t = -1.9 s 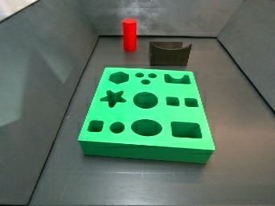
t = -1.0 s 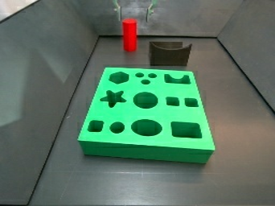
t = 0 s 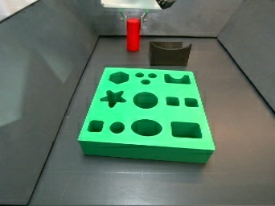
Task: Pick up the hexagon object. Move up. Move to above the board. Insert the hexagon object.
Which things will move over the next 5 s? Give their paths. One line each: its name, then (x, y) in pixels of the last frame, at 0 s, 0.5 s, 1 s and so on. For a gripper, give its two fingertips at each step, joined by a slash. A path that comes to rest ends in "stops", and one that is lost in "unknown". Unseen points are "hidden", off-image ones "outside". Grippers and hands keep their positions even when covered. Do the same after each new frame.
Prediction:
red hexagonal peg: (133, 34) (133, 34) (134, 26) (136, 15) (139, 5) (141, 1) (138, 0) (133, 1) (128, 2) (125, 4) (124, 13)
gripper: (140, 29)/(129, 29) (139, 29)/(129, 29) (140, 22)/(130, 22) (142, 8)/(131, 8) outside outside outside outside outside outside outside

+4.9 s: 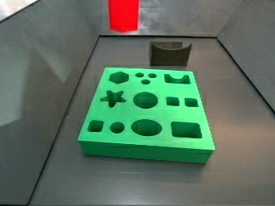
red hexagonal peg: (124, 11) (123, 22) (122, 29) (122, 45) (120, 52) (118, 56) (117, 58) stops
gripper: outside (136, 5)/(115, 4) (134, 21)/(115, 19) (133, 38)/(115, 37) (130, 45)/(113, 43) (129, 50)/(112, 49) (128, 51)/(111, 49) stops

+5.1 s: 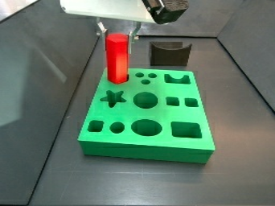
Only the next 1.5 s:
red hexagonal peg: (117, 58) (116, 58) (116, 58) (121, 66)
gripper: (128, 52)/(111, 50) (126, 53)/(109, 51) (127, 51)/(110, 49) (133, 58)/(117, 56)

